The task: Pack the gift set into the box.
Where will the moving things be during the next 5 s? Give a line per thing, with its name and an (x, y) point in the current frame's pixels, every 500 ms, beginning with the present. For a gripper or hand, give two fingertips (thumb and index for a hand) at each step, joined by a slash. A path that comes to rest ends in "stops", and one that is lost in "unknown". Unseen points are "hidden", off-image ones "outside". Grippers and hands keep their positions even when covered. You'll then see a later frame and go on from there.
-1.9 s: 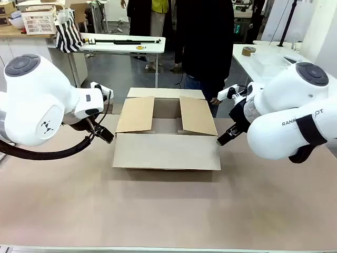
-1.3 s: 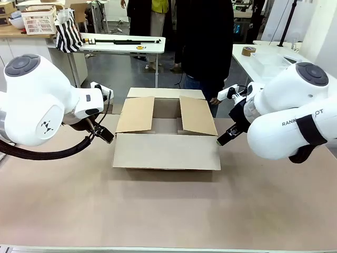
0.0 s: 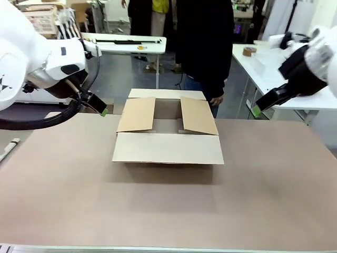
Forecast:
small white rectangular case: hidden (291, 62) (291, 62) (291, 62) (291, 62) (291, 62) (291, 59) (288, 49) (272, 60) (267, 67) (266, 67)
hand on the right: (216, 99)/(211, 102) (216, 99)/(211, 102) (215, 98)/(210, 101) (221, 87)/(217, 90) (238, 59)/(234, 62) (263, 48)/(264, 50) (286, 55)/(294, 53) (284, 47)/(291, 44) (268, 57)/(276, 54) (262, 63)/(271, 61) (260, 46)/(266, 41)
robot's left gripper: (102, 114)/(81, 102) (110, 121)/(91, 112) (80, 91)/(86, 96) (5, 62)/(45, 82) (24, 73)/(56, 88) (73, 70)/(81, 89) (155, 57)/(133, 68) (153, 90)/(129, 88) (157, 96)/(134, 93) (170, 110)/(146, 106) (151, 109)/(129, 106)
robot's right gripper: (276, 102)/(254, 110) (268, 113)/(247, 112) (289, 94)/(290, 64) (307, 77)/(328, 37) (310, 76)/(330, 35) stops

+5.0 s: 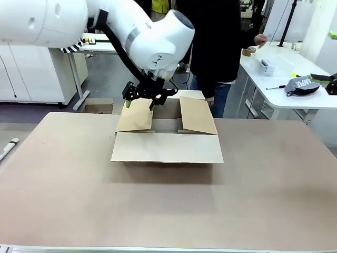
grey CAMPUS pencil pouch: (302, 85) (302, 85) (302, 85) (302, 86) (299, 58) (286, 54) (278, 62) (276, 66) (276, 66) hidden hidden
hand on the left: (213, 101)/(210, 106) (220, 100)/(213, 103) outside outside outside outside outside outside outside outside outside
hand on the right: (260, 46)/(266, 41) outside (294, 79)/(301, 80) (293, 95)/(298, 96) (301, 64)/(306, 63) (295, 57)/(299, 54) (286, 57)/(289, 54) (279, 60)/(283, 60) (275, 63)/(280, 66) outside outside
robot's left gripper: (151, 109)/(129, 106) (154, 115)/(133, 111) (159, 118)/(138, 112) (152, 119)/(132, 112) (147, 114)/(127, 104) (136, 106)/(114, 96) (126, 104)/(101, 97) (117, 103)/(92, 103) (114, 96)/(93, 101) stops
robot's right gripper: (311, 76)/(330, 36) (311, 77)/(330, 36) (311, 77)/(330, 36) (311, 77)/(330, 36) (311, 77)/(330, 36) (311, 77)/(330, 36) (311, 77)/(330, 36) (311, 77)/(330, 36) (311, 77)/(330, 36) (311, 77)/(330, 36) (243, 84)/(237, 54)

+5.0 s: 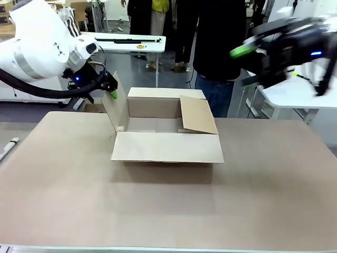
hand on the right: outside outside outside outside outside (300, 75)/(305, 77) outside outside outside outside (269, 67)/(274, 68)
robot's right gripper: (243, 84)/(237, 54) (204, 109)/(184, 101) (196, 102)/(174, 96) (204, 105)/(181, 106) (190, 108)/(167, 112) (197, 110)/(176, 115) (205, 106)/(184, 111) (220, 90)/(197, 96) (238, 87)/(214, 92) (238, 88)/(214, 92) (257, 95)/(233, 91)

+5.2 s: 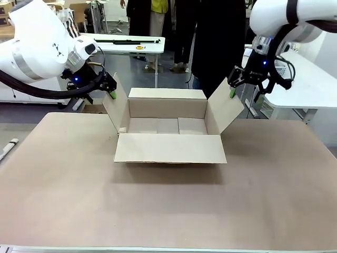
white plastic basket: (272, 65) (272, 65) (272, 65) (272, 65) (267, 63) (252, 64) (232, 70) (198, 69) (175, 99) (168, 119) (170, 123)
small white rectangular case: hidden hidden hidden hidden hidden hidden (219, 67) (184, 61) (161, 89) (155, 110) (156, 116)
grey CAMPUS pencil pouch: (276, 66) (276, 66) (276, 66) (275, 66) (275, 66) hidden (232, 72) (198, 68) (176, 100) (170, 122) (170, 127)
hand on the left: outside outside outside outside outside outside (210, 66)/(206, 74) (169, 60)/(166, 68) (142, 91)/(137, 96) (140, 105)/(129, 110) (145, 102)/(131, 110)
hand on the right: outside outside outside outside outside outside (244, 56)/(249, 60) (221, 58)/(228, 62) (206, 88)/(213, 95) (197, 98)/(206, 107) (193, 93)/(204, 102)
robot's right gripper: (254, 103)/(232, 97) (251, 110)/(229, 102) stops

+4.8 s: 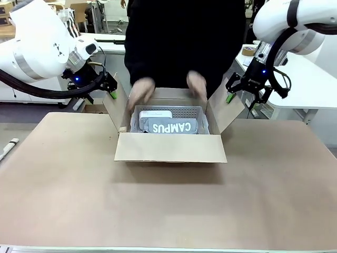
hand on the left: (145, 102)/(131, 110) outside outside outside outside outside outside outside (119, 100)/(112, 104) (134, 101)/(129, 105) (135, 100)/(125, 106)
hand on the right: (193, 93)/(204, 102) outside outside outside outside outside outside outside (215, 98)/(226, 104) (205, 103)/(210, 106) (202, 101)/(212, 104)
robot's left gripper: (115, 97)/(93, 102) (115, 97)/(93, 102) (115, 97)/(93, 102) (115, 97)/(93, 102) (115, 97)/(93, 102) (111, 48)/(97, 62) (57, 45)/(66, 70) (68, 34)/(73, 57) stops
robot's right gripper: (249, 110)/(228, 102) (249, 110)/(228, 102) (249, 110)/(228, 102) (249, 110)/(228, 102) (249, 110)/(228, 102) (264, 71)/(252, 49) (285, 65)/(285, 34) (281, 61)/(279, 31) stops

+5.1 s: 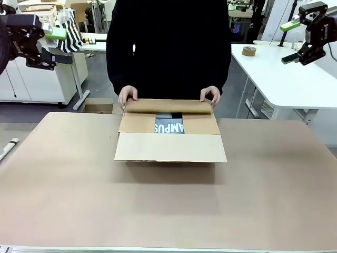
brown cardboard box: (169, 128) (169, 128) (169, 128) (170, 131) (172, 134) (172, 134) (173, 144) (173, 152) stops
hand on the left: (135, 100)/(124, 106) (120, 119)/(117, 134) (129, 114)/(128, 123) (139, 111)/(133, 119) (147, 110)/(135, 120) (154, 106)/(138, 112) (156, 112)/(141, 116) (156, 117)/(143, 120) stops
hand on the right: (202, 101)/(213, 104) (176, 99)/(186, 107) (171, 99)/(182, 106) (181, 106)/(191, 111) (193, 114)/(202, 119) (191, 109)/(200, 113) (187, 112)/(195, 116) (188, 118)/(196, 122) stops
robot's left gripper: (67, 36)/(72, 59) (67, 36)/(72, 59) (67, 36)/(72, 59) (67, 36)/(72, 59) (67, 36)/(72, 59) (67, 36)/(72, 59) (67, 36)/(72, 59) (67, 36)/(72, 59) (67, 36)/(72, 59) (67, 36)/(72, 59) (137, 74)/(128, 79)
robot's right gripper: (282, 62)/(279, 32) (282, 62)/(279, 32) (282, 62)/(279, 32) (282, 62)/(279, 32) (282, 62)/(279, 32) (282, 62)/(279, 32) (282, 62)/(279, 32) (282, 62)/(279, 32) (282, 62)/(279, 32) (282, 62)/(279, 32) (232, 69)/(225, 52)

